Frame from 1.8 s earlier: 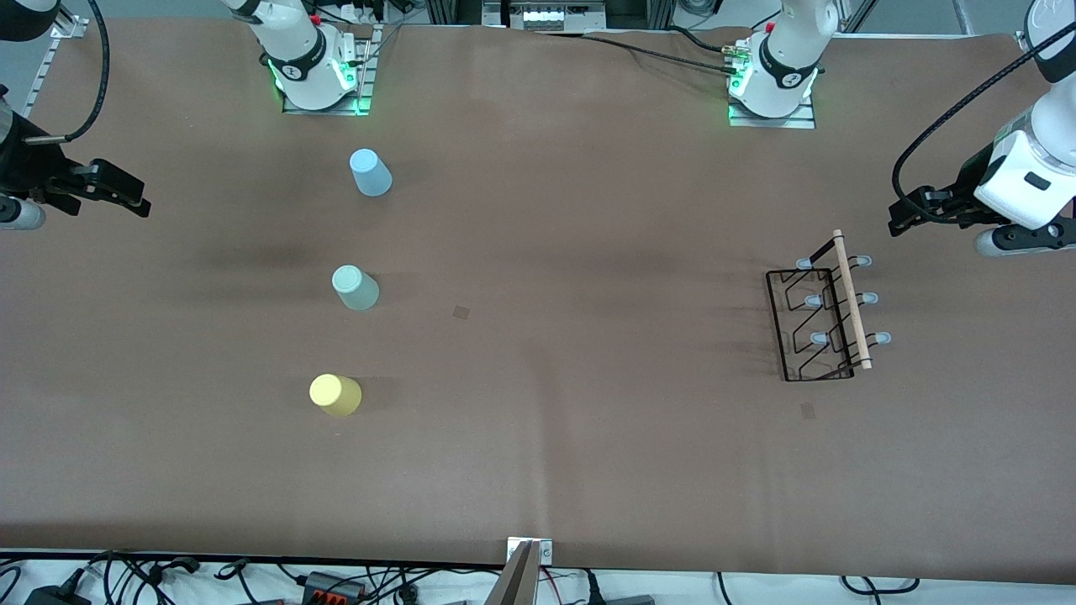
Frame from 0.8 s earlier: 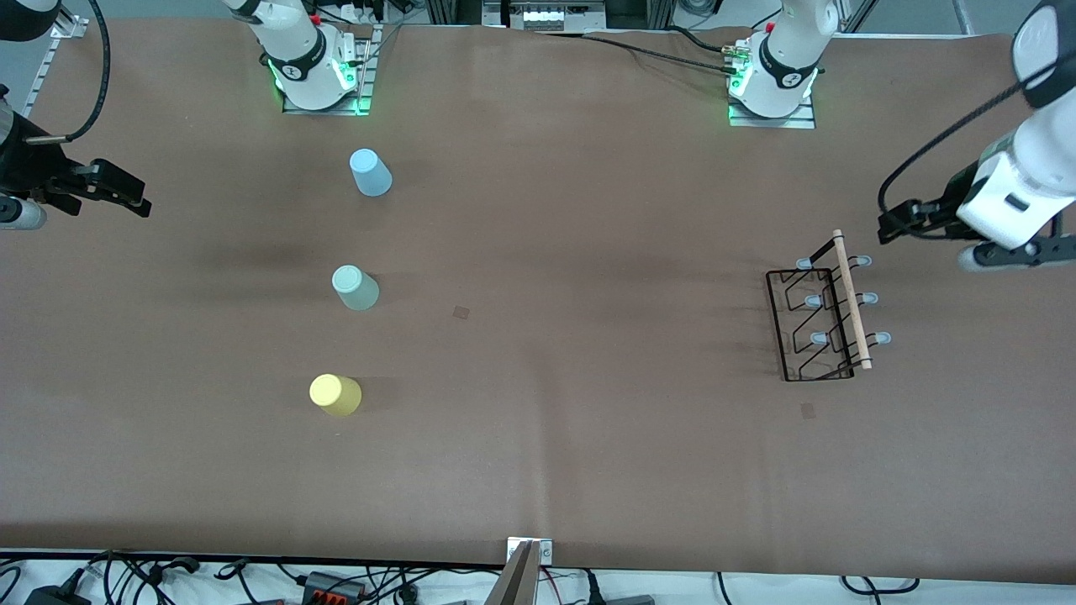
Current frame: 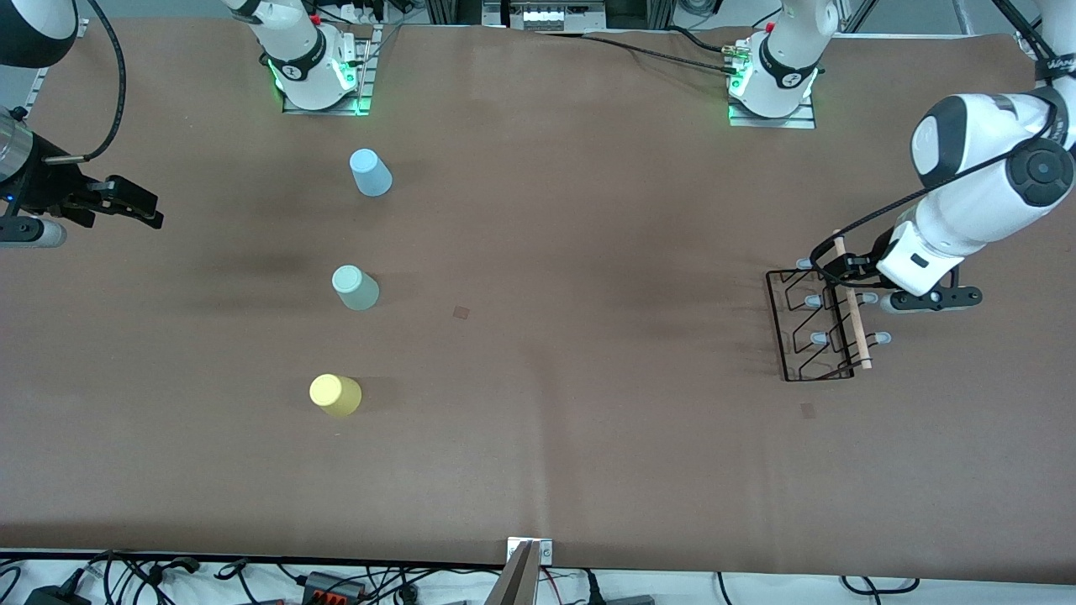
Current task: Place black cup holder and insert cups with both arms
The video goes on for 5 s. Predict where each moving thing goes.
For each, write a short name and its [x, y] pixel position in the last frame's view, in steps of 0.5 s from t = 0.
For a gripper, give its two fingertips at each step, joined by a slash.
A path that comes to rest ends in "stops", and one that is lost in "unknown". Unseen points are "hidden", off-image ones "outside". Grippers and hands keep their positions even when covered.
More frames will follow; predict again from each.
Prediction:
black wire cup holder with wooden handle: [824, 313] [824, 313] [822, 313] [817, 306] [738, 299] [639, 294] [570, 289] [538, 288] stops
robot's left gripper: [828, 283]/[877, 280] [823, 285]/[862, 284] [829, 292]/[847, 292] [834, 289]/[842, 289] [754, 271]/[763, 273] [618, 251]/[627, 254] [550, 249]/[559, 251] [532, 259]/[540, 260] [526, 262]/[541, 264] [591, 277]/[643, 276] [700, 289]/[758, 291]
robot's right gripper: [94, 221]/[157, 223] [94, 222]/[157, 223] [94, 222]/[157, 223] [95, 223]/[157, 224] [100, 228]/[162, 229] [192, 259]/[249, 253] [268, 283]/[320, 280] [301, 286]/[349, 283] [321, 289]/[367, 286] [322, 285]/[367, 283] [324, 280]/[368, 278]

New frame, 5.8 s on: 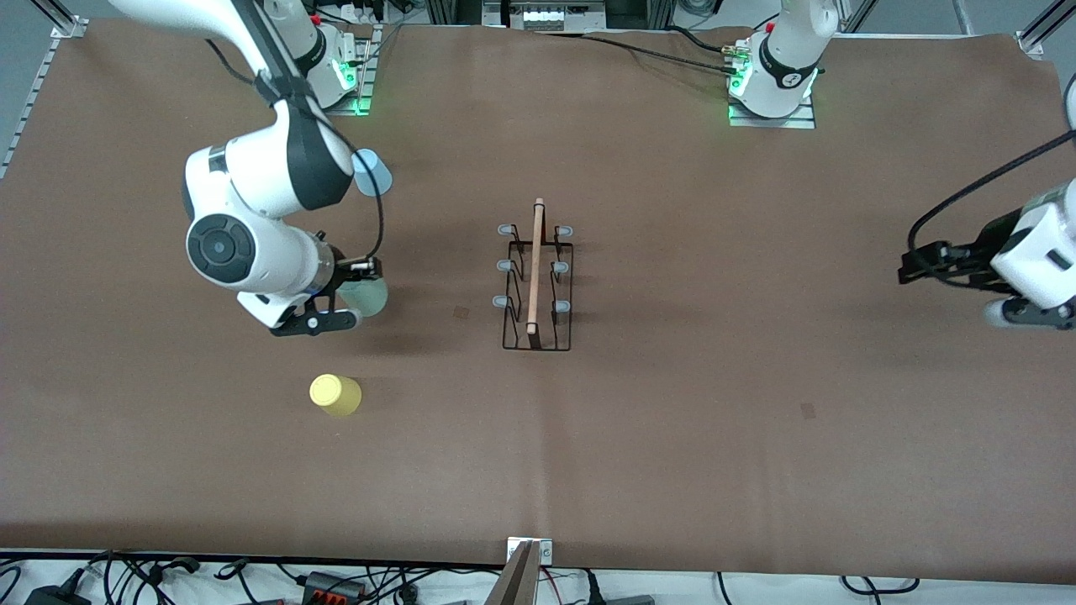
pale green cup: [363, 292] hidden hidden hidden hidden hidden [511, 242] stops
yellow cup: [335, 395] [335, 395] [335, 395] [335, 395] [335, 395] [335, 395] [335, 395] [335, 395] [335, 395] [347, 388] [364, 379]
robot's left gripper: [902, 276]/[967, 279] [883, 245]/[946, 243] [884, 246]/[947, 243] [896, 249]/[958, 244] stops
robot's right gripper: [339, 277]/[373, 274] [434, 235]/[469, 232] [477, 217]/[512, 215] [485, 218]/[518, 217] [486, 221]/[518, 221] [446, 253]/[497, 262] [305, 342]/[353, 359] [296, 384]/[343, 390] [303, 386]/[350, 390] [314, 395]/[347, 397] [335, 377]/[370, 378]

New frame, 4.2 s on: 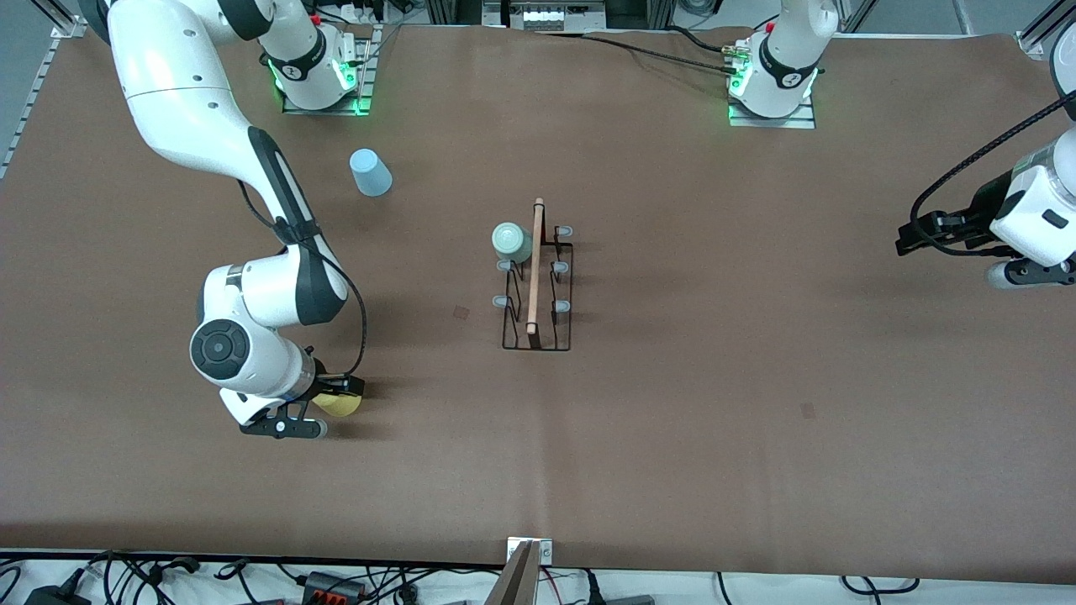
yellow cup: [335, 395] [352, 385] [388, 355] [464, 313] [490, 310] [501, 310] stops
robot's right gripper: [305, 388]/[351, 391] [315, 395]/[347, 397] [361, 349]/[398, 349] [444, 299]/[480, 302] [464, 305]/[500, 307] [473, 308]/[508, 309] [475, 312]/[515, 313] [446, 321]/[499, 324] [334, 322]/[394, 320] [240, 329]/[302, 327] [119, 315]/[187, 315]

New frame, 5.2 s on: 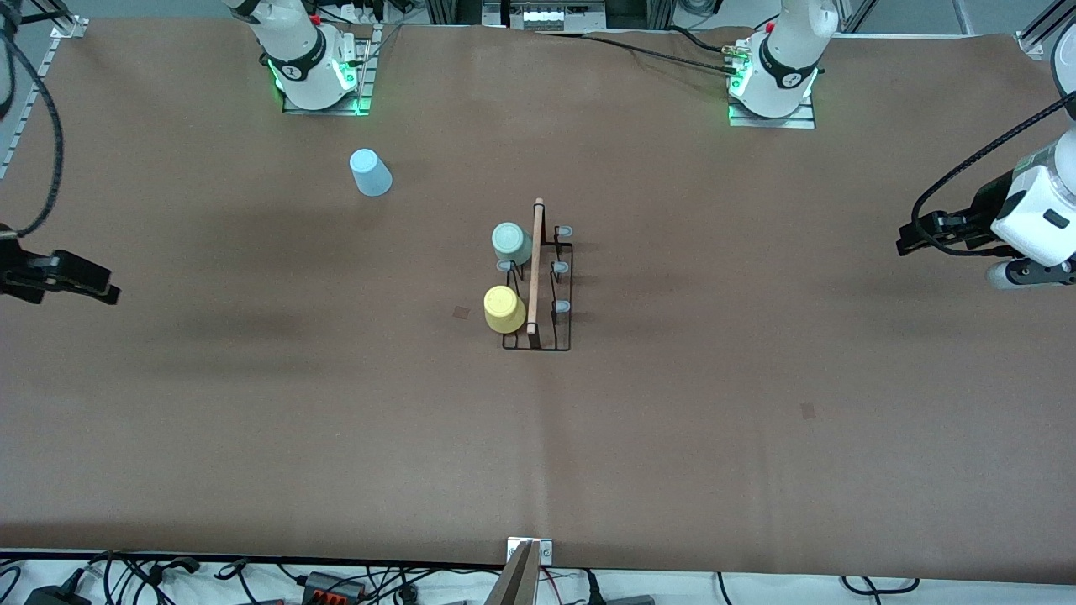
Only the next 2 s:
robot's right gripper: [47, 296]/[116, 298] [43, 273]/[113, 274] [63, 263]/[131, 264] [74, 238]/[139, 239] [64, 231]/[130, 232]

